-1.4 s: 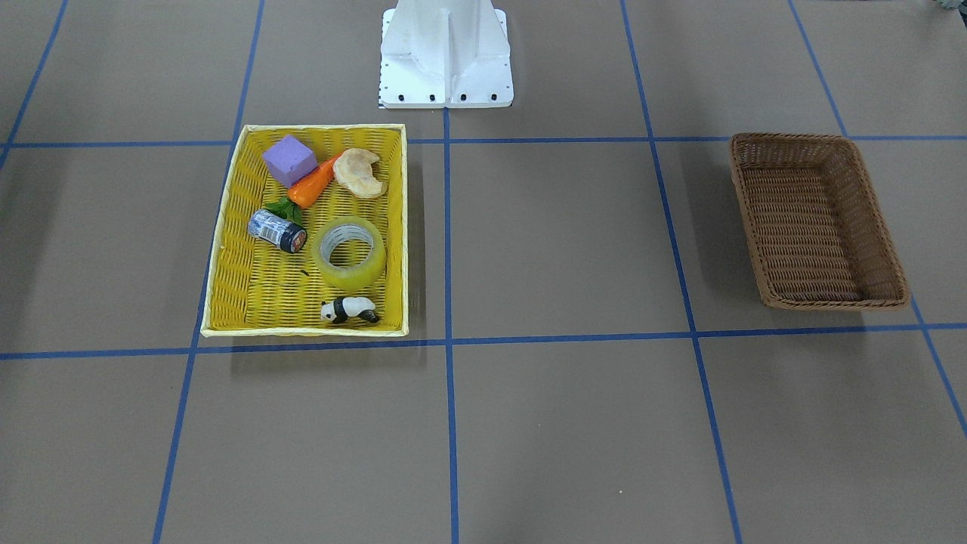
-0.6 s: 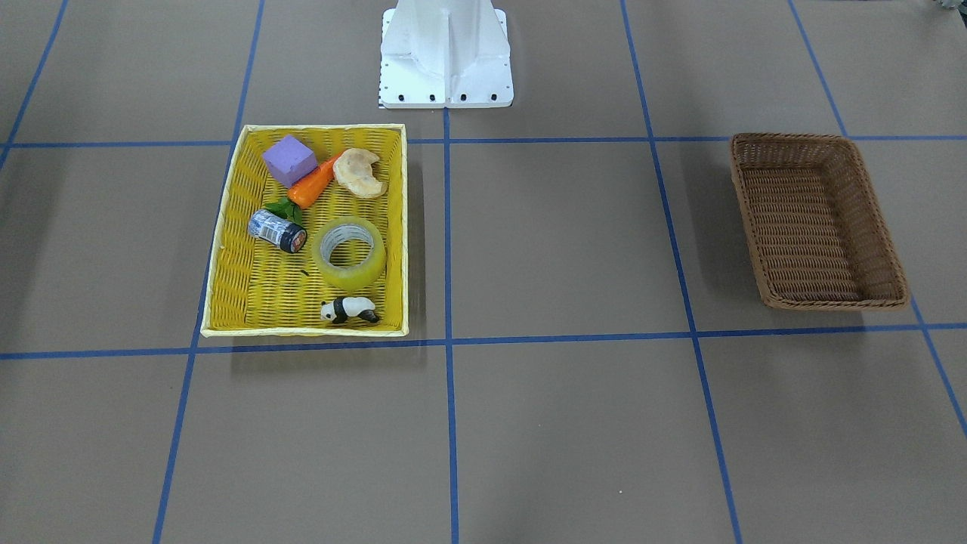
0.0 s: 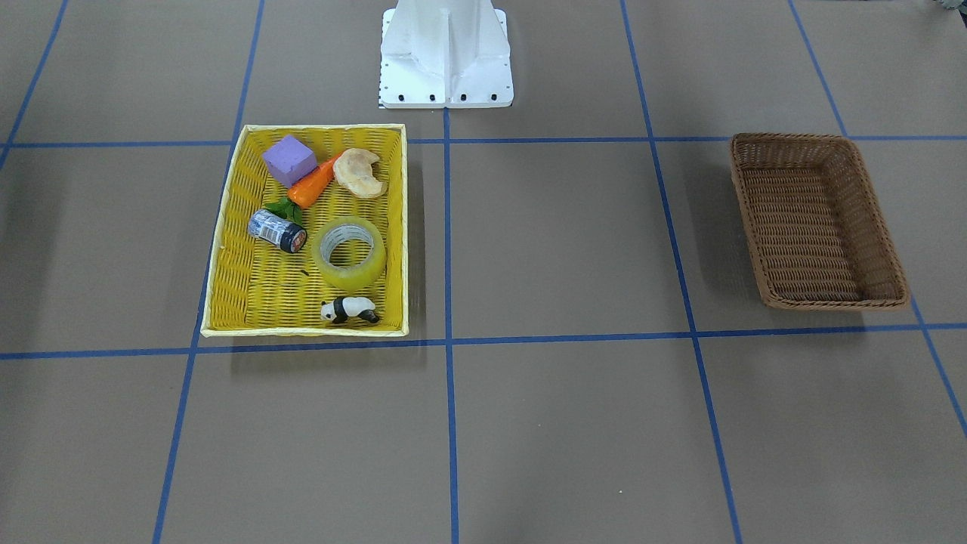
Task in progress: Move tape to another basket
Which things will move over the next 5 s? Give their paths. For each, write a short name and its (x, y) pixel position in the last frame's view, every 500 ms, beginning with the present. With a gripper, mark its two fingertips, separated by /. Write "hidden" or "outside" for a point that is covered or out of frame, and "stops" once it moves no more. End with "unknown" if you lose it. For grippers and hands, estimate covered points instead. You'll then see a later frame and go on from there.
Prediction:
yellow tape roll: (351, 252) (351, 252) (351, 252) (351, 252) (351, 252) (351, 252) (350, 252) (348, 251) (354, 257) (411, 280) (467, 303)
robot's right gripper: outside outside (19, 258)/outside (224, 255)/(161, 289) (337, 250)/(282, 273) (353, 247)/(303, 266) (341, 255)/(299, 272) (326, 263)/(314, 269) (324, 266)/(311, 272) (361, 272)/(347, 276) (435, 311)/(421, 314)

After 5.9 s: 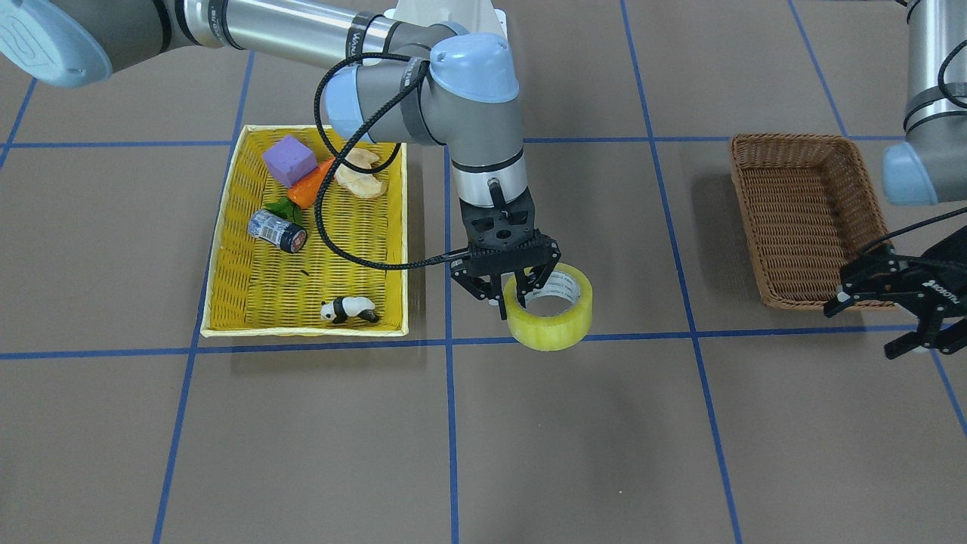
yellow tape roll: (548, 307) (577, 290) (601, 275) (616, 267) (630, 259) (632, 257) (624, 274) (621, 286) (624, 286) (662, 285) (713, 271)
robot's left gripper: (883, 354)/(825, 315) (778, 339)/(730, 291) (705, 322)/(662, 270) (673, 310)/(633, 256) (665, 306)/(627, 253) (653, 297)/(627, 260) (652, 296)/(628, 262) (653, 297)/(630, 265) (657, 297)/(634, 266) (687, 298)/(663, 269) (768, 277)/(745, 254)
robot's right gripper: (520, 314)/(505, 317) (548, 302)/(533, 305) (576, 285)/(561, 290) (598, 275)/(583, 280) (607, 270)/(592, 275) (606, 269)/(591, 275) (611, 249)/(571, 266) (612, 217)/(549, 246) (581, 210)/(518, 242) (463, 287)/(395, 312) (282, 359)/(203, 374)

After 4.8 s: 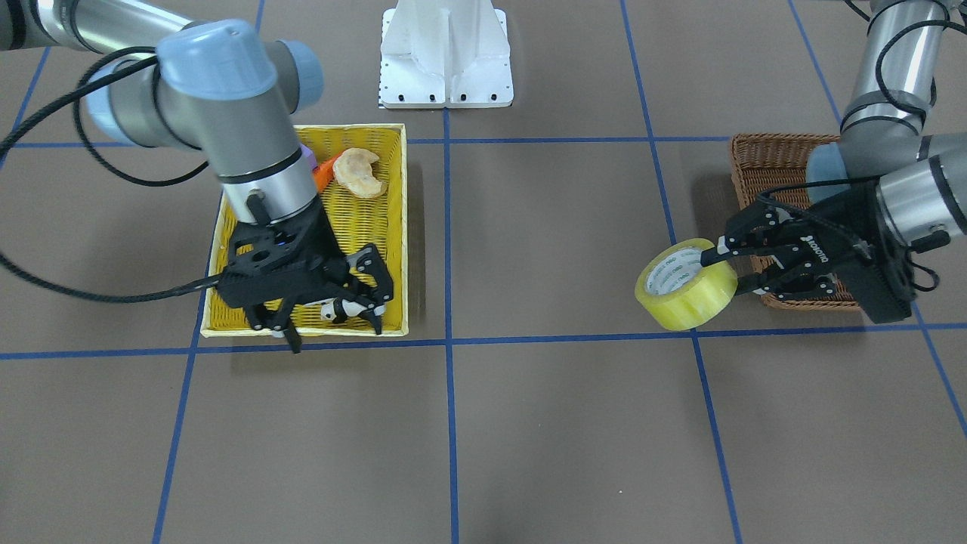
yellow tape roll: (686, 284) (745, 256) (803, 227) (852, 206) (856, 214) (826, 223) (786, 231) stops
robot's left gripper: (725, 291)/(701, 264) (826, 253)/(808, 233) (880, 211)/(869, 197) (885, 195)/(874, 182) (888, 203)/(877, 191) (892, 211)/(878, 195) (898, 216)/(879, 191) (924, 249)/(896, 221) outside/(933, 252) outside outside
robot's right gripper: (374, 332)/(300, 349) (169, 382)/(84, 401) outside outside outside outside outside outside outside outside outside

